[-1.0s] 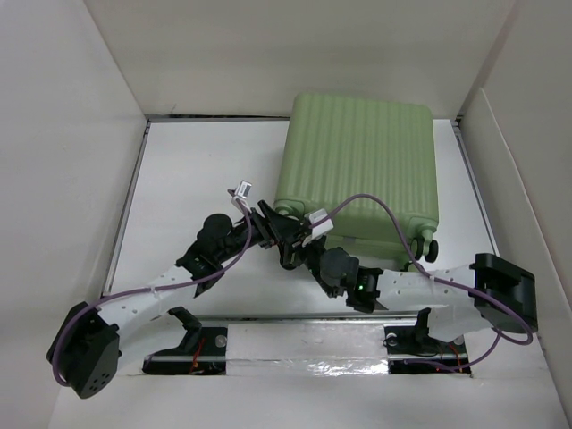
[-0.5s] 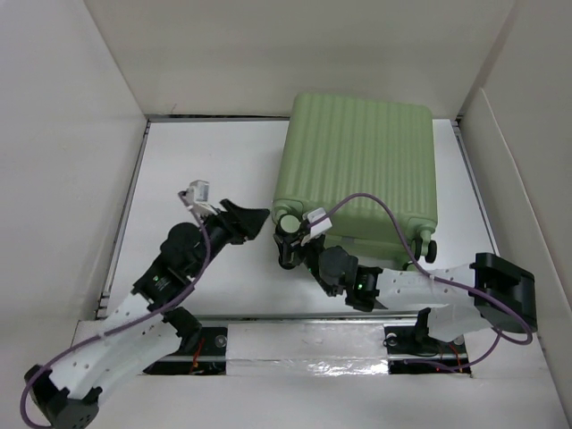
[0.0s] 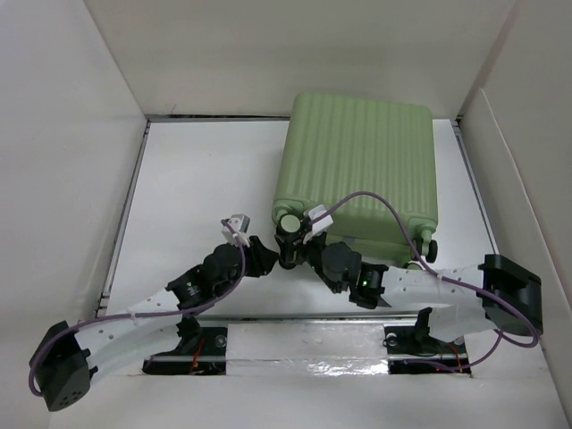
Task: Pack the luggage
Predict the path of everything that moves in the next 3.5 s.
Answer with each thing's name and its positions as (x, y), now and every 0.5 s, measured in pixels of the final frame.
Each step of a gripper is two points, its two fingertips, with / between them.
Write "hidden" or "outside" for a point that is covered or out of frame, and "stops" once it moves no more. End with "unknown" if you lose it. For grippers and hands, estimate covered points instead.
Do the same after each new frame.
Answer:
green ribbed suitcase: (357, 177) (357, 177) (359, 177) (360, 177) (364, 179) (366, 181) stops
robot's left gripper: (267, 252)/(276, 252) (271, 233)/(283, 235) (275, 231)/(284, 232) (281, 232)/(284, 232) (270, 223)/(272, 223) (251, 193)/(253, 193) (231, 184)/(253, 179) (181, 188)/(203, 192)
robot's right gripper: (278, 230)/(296, 220) (278, 230)/(295, 221) (278, 230)/(296, 221) (280, 230)/(298, 221) (290, 236)/(307, 226) (302, 245)/(318, 233) (281, 239)/(306, 213) (362, 209)/(390, 181)

